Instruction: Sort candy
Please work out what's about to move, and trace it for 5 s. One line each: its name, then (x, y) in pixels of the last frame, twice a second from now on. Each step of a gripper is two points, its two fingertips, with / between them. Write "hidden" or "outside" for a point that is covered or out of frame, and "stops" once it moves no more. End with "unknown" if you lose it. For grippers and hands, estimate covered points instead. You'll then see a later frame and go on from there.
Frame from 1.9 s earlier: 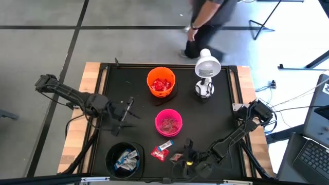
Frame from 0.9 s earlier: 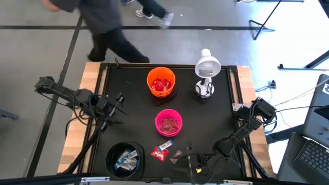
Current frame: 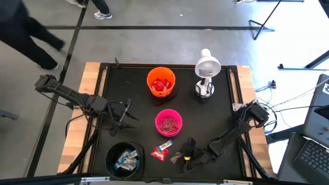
pink translucent wrapped candy: (176, 157) (177, 155) (173, 151) (167, 129) (166, 125) (167, 125) stops
left gripper: (139, 121)/(135, 128) (139, 122)/(135, 128) (139, 123)/(134, 130) (139, 125)/(133, 132) (139, 125)/(133, 133) (138, 125)/(133, 133) (138, 125)/(133, 133) (130, 127)/(123, 136) (127, 128)/(120, 138) (132, 128)/(126, 137) (135, 128)/(131, 136)
right gripper: (176, 154)/(177, 161) (176, 154)/(177, 157) (174, 151)/(174, 153) (169, 129)/(169, 131) (165, 122)/(165, 128) (166, 135)/(167, 144) (167, 147)/(167, 157) (166, 146)/(166, 154) (166, 145)/(166, 153) stops

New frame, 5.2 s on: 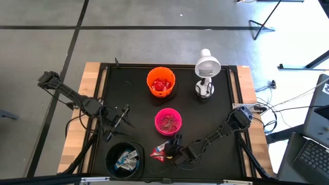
blue and white candy bar: (164, 146) (162, 148) (159, 150) (155, 149) (152, 149) (149, 147) (146, 143) (142, 144) (135, 148) (128, 152) (123, 155)
left gripper: (135, 128)/(131, 136) (135, 128)/(131, 136) (136, 129)/(131, 137) (141, 134)/(135, 142) (144, 136)/(138, 143) (145, 137)/(139, 144) (144, 140)/(139, 146) (140, 143)/(137, 148) (133, 148)/(130, 151) (125, 152)/(123, 154) (121, 154)/(118, 157)
right gripper: (166, 144)/(167, 150) (164, 146)/(165, 149) (162, 148)/(163, 150) (160, 148)/(160, 150) (157, 147)/(158, 149) (153, 145)/(154, 147) (150, 141)/(151, 144) (151, 141)/(151, 147) (155, 146)/(155, 153) (159, 150)/(159, 160) (161, 152)/(161, 163)

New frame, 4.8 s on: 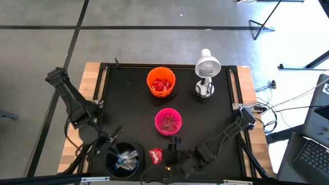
red candy packet: (156, 156) (156, 156) (156, 156) (156, 156) (156, 155) (156, 155) (152, 153) (154, 127) (156, 101) (159, 81) (160, 82)
left gripper: (121, 155)/(119, 156) (121, 154)/(117, 158) (119, 149)/(113, 155) (115, 136)/(108, 142) (115, 135)/(108, 141) (115, 135)/(109, 141) (116, 134)/(109, 140) (118, 133)/(112, 139) (120, 131)/(114, 138) (123, 129)/(118, 136) (119, 121)/(115, 129)
right gripper: (162, 153)/(162, 163) (160, 152)/(160, 163) (158, 151)/(158, 162) (159, 151)/(158, 161) (159, 153)/(158, 160) (158, 156)/(158, 159) (155, 153)/(155, 155) (156, 127)/(156, 129) (158, 101)/(158, 103) (161, 80)/(161, 83) (168, 82)/(167, 86)

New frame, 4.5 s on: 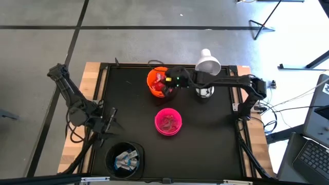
left gripper: (124, 129)/(118, 136) (119, 121)/(115, 128) (114, 112)/(112, 121) (114, 102)/(113, 110) (114, 98)/(114, 106) (115, 100)/(114, 108) (116, 103)/(115, 109) (117, 102)/(117, 106) (118, 101)/(118, 103) (119, 100)/(118, 102) (119, 100)/(119, 101)
right gripper: (161, 80)/(161, 82) (168, 83)/(168, 86) (175, 85)/(174, 90) (190, 93)/(189, 98) (200, 102)/(200, 106) (209, 105)/(208, 108) (216, 105)/(216, 108) (215, 105)/(215, 107) (214, 104)/(214, 105) stops

